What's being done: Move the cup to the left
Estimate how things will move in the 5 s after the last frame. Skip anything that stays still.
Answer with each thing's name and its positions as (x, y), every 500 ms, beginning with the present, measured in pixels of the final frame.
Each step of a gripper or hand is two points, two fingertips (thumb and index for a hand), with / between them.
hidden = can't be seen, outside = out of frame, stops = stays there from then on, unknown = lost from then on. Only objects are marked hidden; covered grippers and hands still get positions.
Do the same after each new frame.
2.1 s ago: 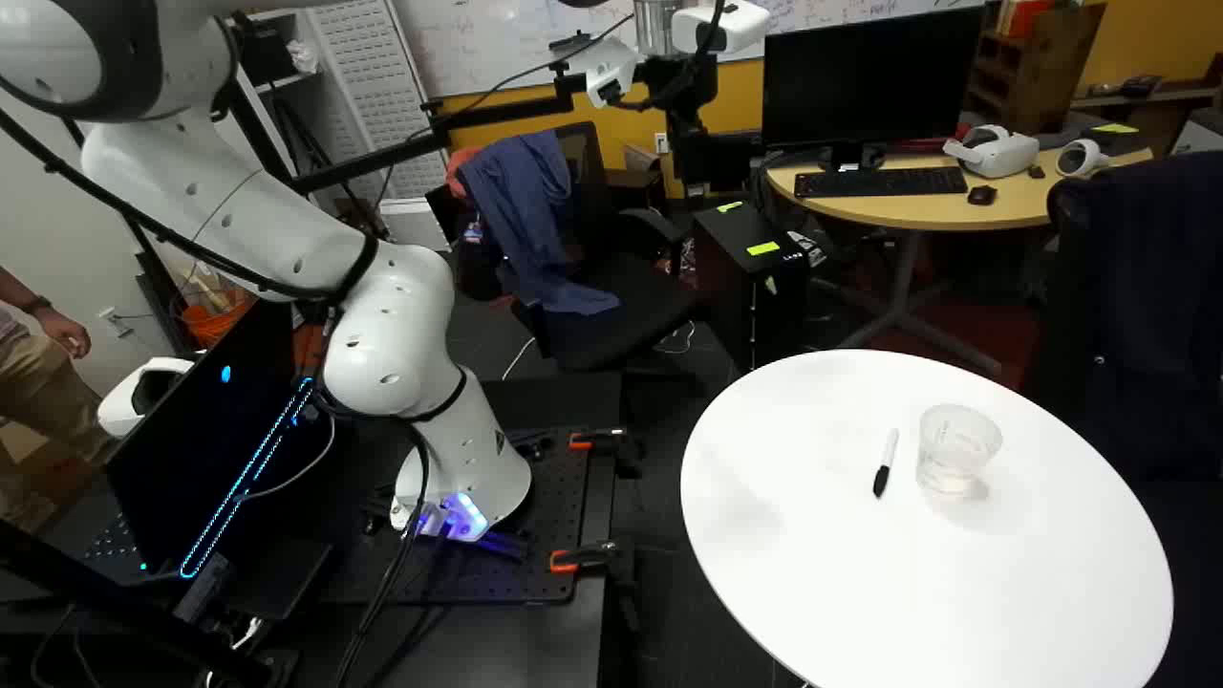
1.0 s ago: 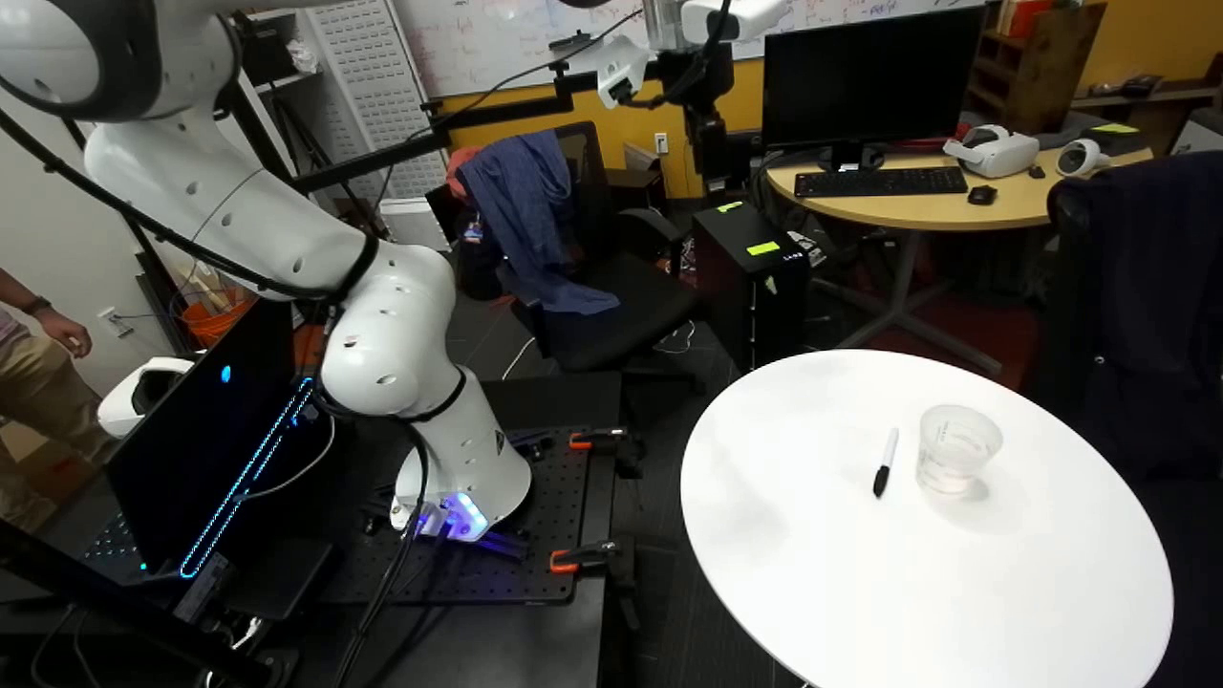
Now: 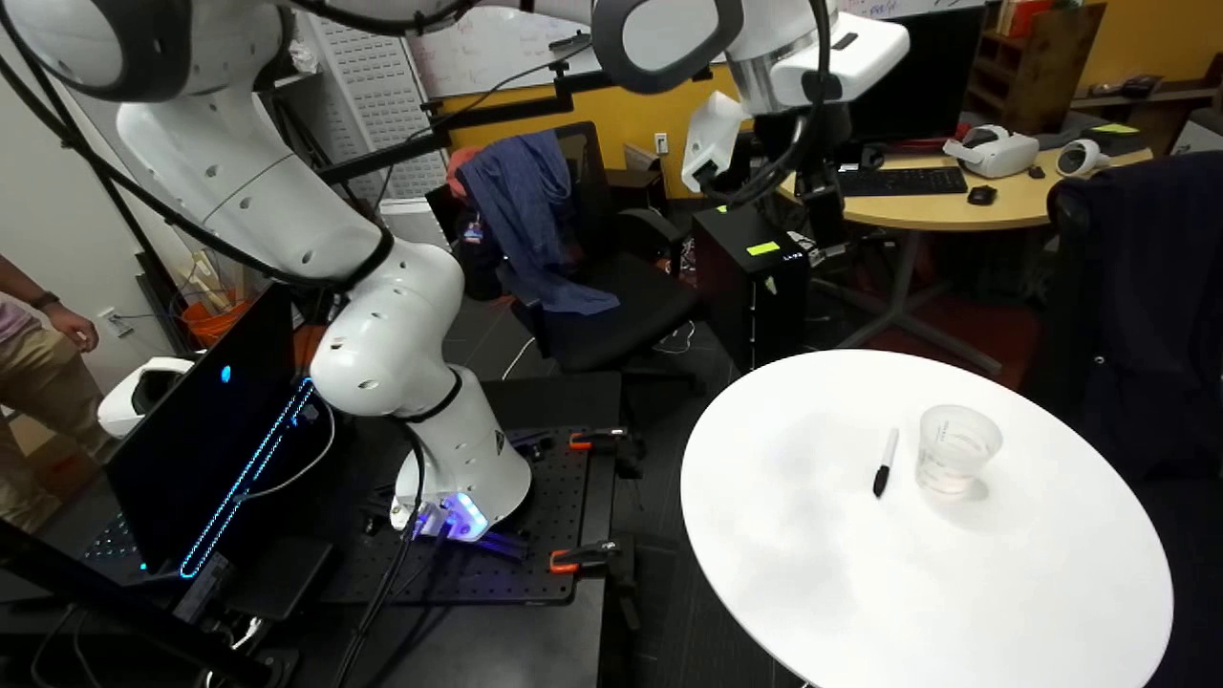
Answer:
human hand: (74, 346)/(86, 352) (89, 335)/(102, 342) (98, 328)/(112, 335) (106, 324)/(119, 331) stops
gripper: (844, 265)/(832, 219) (868, 331)/(855, 282) (893, 383)/(880, 331) (929, 420)/(915, 365) (937, 425)/(923, 369) (939, 425)/(924, 369) (963, 448)/(945, 390) (990, 481)/(968, 420) (999, 489)/(975, 428) (999, 496)/(974, 436) (994, 490)/(975, 444)

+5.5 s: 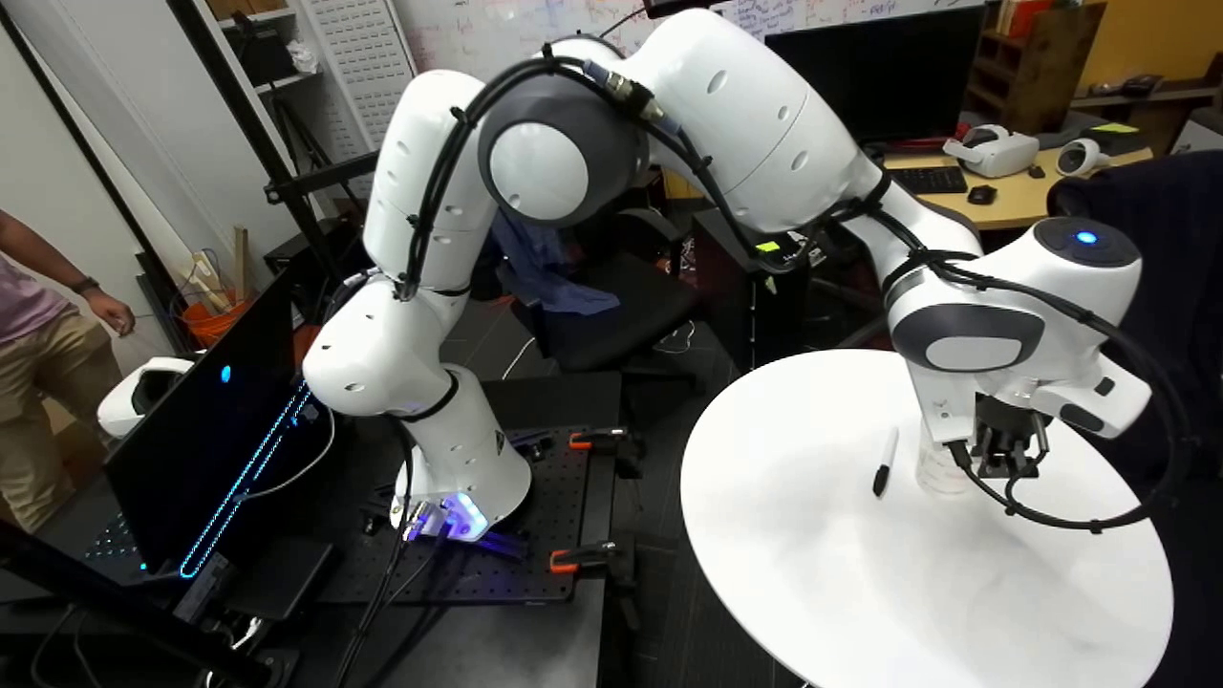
clear plastic cup: (957, 449) (965, 448) (972, 433) (971, 412) (952, 396) (933, 387) (918, 382) (903, 376) (889, 367) (874, 355) (865, 355)
human hand: (113, 329)/(126, 336) (113, 329)/(126, 336) (106, 331)/(119, 339) (101, 333)/(115, 340) (97, 331)/(110, 339) (89, 331)/(102, 339) (80, 333)/(92, 340) stops
gripper: (989, 478)/(981, 458) (986, 466)/(985, 463) (989, 451)/(988, 448) (996, 422)/(995, 419) (978, 403)/(976, 400) (950, 394)/(948, 392) (933, 385)/(930, 383) (931, 377)/(928, 375) (919, 367)/(917, 366) (903, 349)/(900, 348) (896, 348)/(893, 347)

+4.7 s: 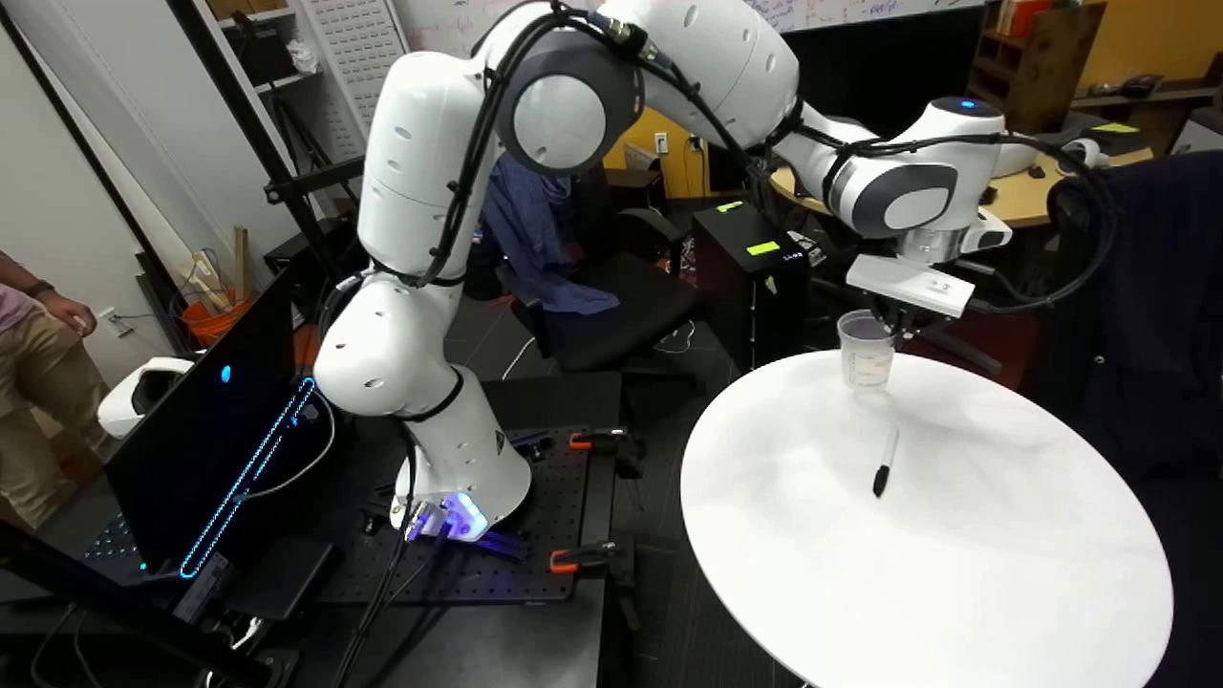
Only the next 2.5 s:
gripper: (898, 345)/(895, 344) (895, 355)/(892, 354) (903, 365)/(888, 359) (922, 365)/(874, 345) (927, 355)/(872, 327) (946, 345)/(891, 313)

